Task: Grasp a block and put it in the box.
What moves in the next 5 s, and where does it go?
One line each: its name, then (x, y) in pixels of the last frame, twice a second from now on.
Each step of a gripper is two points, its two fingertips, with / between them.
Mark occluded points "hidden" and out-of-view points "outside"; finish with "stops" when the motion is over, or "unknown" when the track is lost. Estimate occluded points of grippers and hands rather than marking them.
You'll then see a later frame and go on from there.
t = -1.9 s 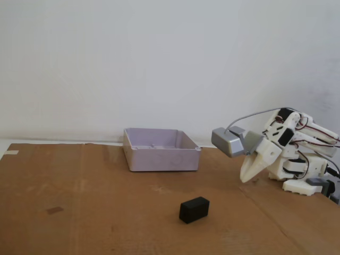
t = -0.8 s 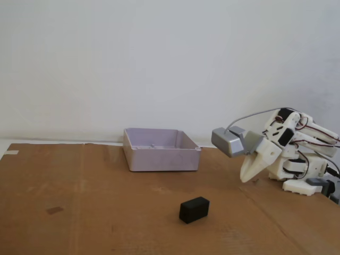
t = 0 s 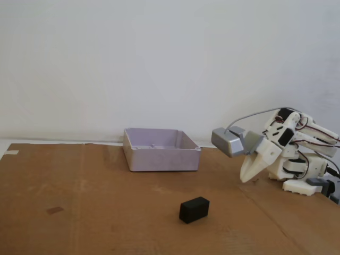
gripper: (241, 181)/(241, 181) (241, 181)/(241, 181) (240, 179)/(240, 179) (240, 179)/(240, 179) (241, 172)/(241, 172) (228, 153)/(228, 153) (220, 144)/(220, 144) (214, 147)/(214, 147) (205, 157)/(205, 157) (198, 173)/(198, 173) (201, 179)/(201, 179)

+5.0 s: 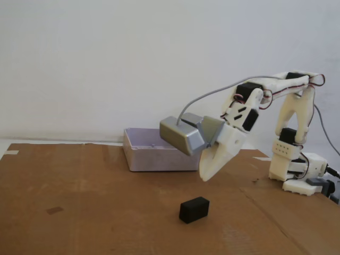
gripper: (201, 179)/(201, 179) (201, 175)/(201, 175) (202, 186)/(202, 186) (203, 188)/(203, 188) (203, 191)/(192, 185) (201, 195)/(181, 185) (201, 195)/(181, 185) (206, 201)/(186, 195) (202, 202)/(181, 196) (207, 206)/(187, 201) (209, 211)/(183, 205)

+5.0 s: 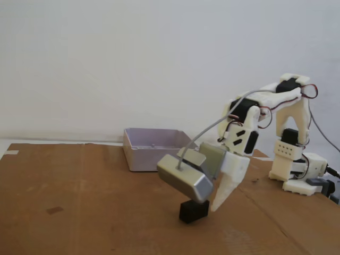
black rectangular block: (194, 210) (194, 210) (194, 210) (193, 210) (193, 210) (192, 209) (192, 209) (192, 209) (192, 209) (191, 207) (187, 194)
gripper: (209, 211)/(183, 205) (203, 218)/(176, 212) (199, 219)/(172, 214) (195, 220)/(168, 216) (195, 221)/(168, 217) (192, 220)/(182, 218) (192, 220)/(185, 218) (192, 220)/(185, 218) (192, 220)/(185, 218) (190, 217)/(183, 215) (188, 206)/(180, 203)

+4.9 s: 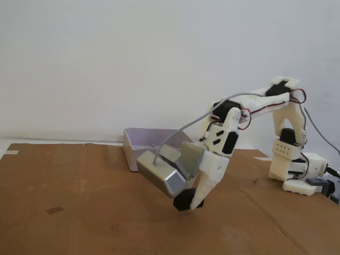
black rectangular block: (189, 199) (182, 172) (175, 144) (170, 125) (166, 116) (162, 107) (167, 122) (166, 128) (165, 141) (156, 147) (158, 150)
gripper: (188, 209)/(181, 207) (186, 189)/(179, 185) (176, 158)/(169, 153) (163, 125)/(157, 119) (154, 115)/(149, 109) (154, 107)/(150, 101) (163, 125)/(159, 120) (159, 132)/(156, 127) (160, 143)/(156, 139) (152, 149)/(148, 145) (152, 153)/(148, 148)

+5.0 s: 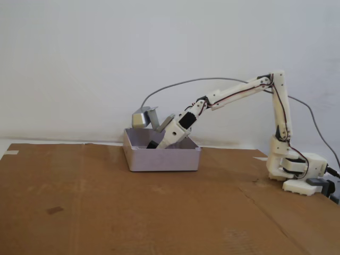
black rectangular block: (158, 150) (160, 151) (163, 149) (166, 146) (166, 147) stops
gripper: (152, 153)/(148, 148) (153, 154)/(149, 149) (160, 149)/(157, 144) (161, 148)/(157, 143) (161, 148)/(158, 143) (161, 147)/(149, 132) (161, 148)/(149, 132) (155, 140)/(143, 123) (158, 131)/(146, 113) (161, 114)/(151, 95) (168, 106)/(157, 85)

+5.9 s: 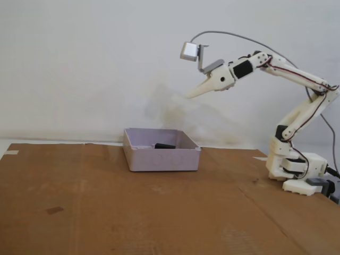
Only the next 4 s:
gripper: (184, 95)/(180, 86) (199, 98)/(199, 98) (212, 110)/(212, 110) (218, 122)/(218, 122) (217, 130)/(217, 130) (218, 148)/(218, 148) (222, 157)/(222, 157) (234, 175)/(234, 175) (239, 179)/(239, 179)

